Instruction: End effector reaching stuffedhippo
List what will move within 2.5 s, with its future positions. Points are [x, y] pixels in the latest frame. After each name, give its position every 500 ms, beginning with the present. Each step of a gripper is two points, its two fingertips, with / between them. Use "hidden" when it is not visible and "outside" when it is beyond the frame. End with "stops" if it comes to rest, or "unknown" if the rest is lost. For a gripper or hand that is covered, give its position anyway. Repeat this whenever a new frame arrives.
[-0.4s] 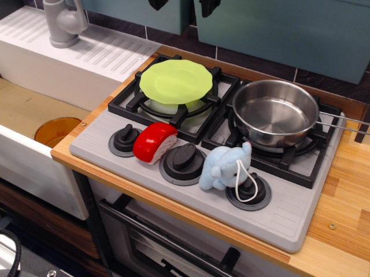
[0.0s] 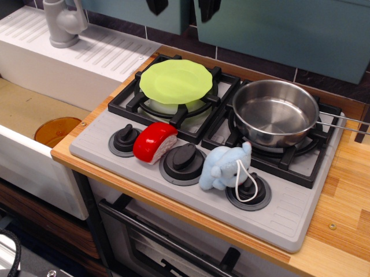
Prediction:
black robot gripper: [157, 16]/[205, 23] [181, 47]/[237, 56] [182, 93]/[242, 104] [191, 124]/[248, 135] [199, 139]/[251, 151] [201, 147]/[253, 159]

